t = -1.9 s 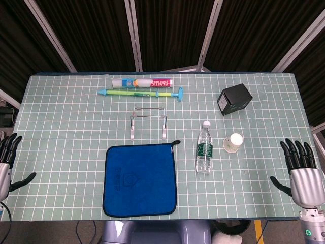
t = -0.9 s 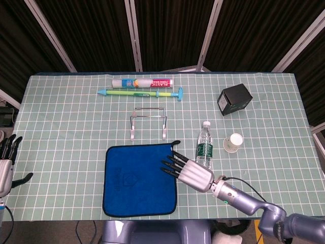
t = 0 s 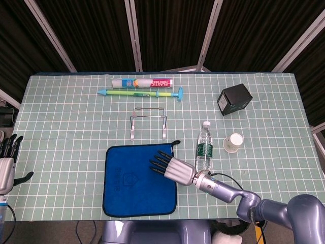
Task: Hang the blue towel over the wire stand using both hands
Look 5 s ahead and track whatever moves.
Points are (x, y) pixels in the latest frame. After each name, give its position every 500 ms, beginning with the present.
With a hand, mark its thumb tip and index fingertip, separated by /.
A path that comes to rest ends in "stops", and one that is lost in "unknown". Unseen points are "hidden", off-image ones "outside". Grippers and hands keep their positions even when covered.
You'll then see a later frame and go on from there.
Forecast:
left robot hand: (33, 172)/(23, 136) (32, 172)/(21, 136) (32, 172)/(22, 136) (33, 172)/(23, 136) (53, 172)/(52, 137) (87, 178)/(100, 160) (107, 182)/(119, 168) (108, 181)/(120, 168) (107, 180)/(117, 167) (103, 182)/(114, 168) (107, 179)/(117, 167)
right robot hand: (164, 176)/(150, 168) (158, 177)/(144, 170) (155, 176)/(141, 170) (156, 176)/(149, 173) (157, 176)/(153, 174) (158, 174)/(154, 171) (159, 174)/(155, 171) (162, 172)/(157, 169) stops

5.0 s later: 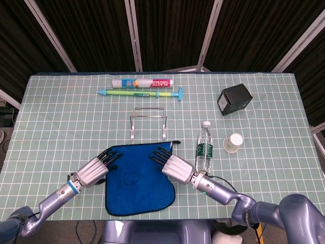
blue towel: (140, 179) (141, 179) (142, 179) (143, 175) (143, 155) (144, 130) (147, 117) (150, 118) (150, 120) (150, 122) (150, 124)
left robot hand: (107, 179)/(117, 167) (112, 178)/(121, 168) (115, 175)/(122, 169) (116, 170)/(121, 165) (116, 150)/(122, 143) (117, 124)/(122, 116) (116, 110)/(121, 102) (116, 112)/(120, 104) (116, 117)/(119, 109) (116, 122)/(120, 104) (109, 125)/(112, 94)
right robot hand: (164, 171)/(158, 168) (164, 172)/(159, 169) (165, 172)/(160, 169) (165, 168)/(159, 165) (161, 148)/(154, 142) (164, 119)/(157, 110) (174, 102)/(168, 93) (181, 105)/(176, 96) (182, 111)/(177, 102) (181, 117)/(175, 106) (184, 123)/(175, 105)

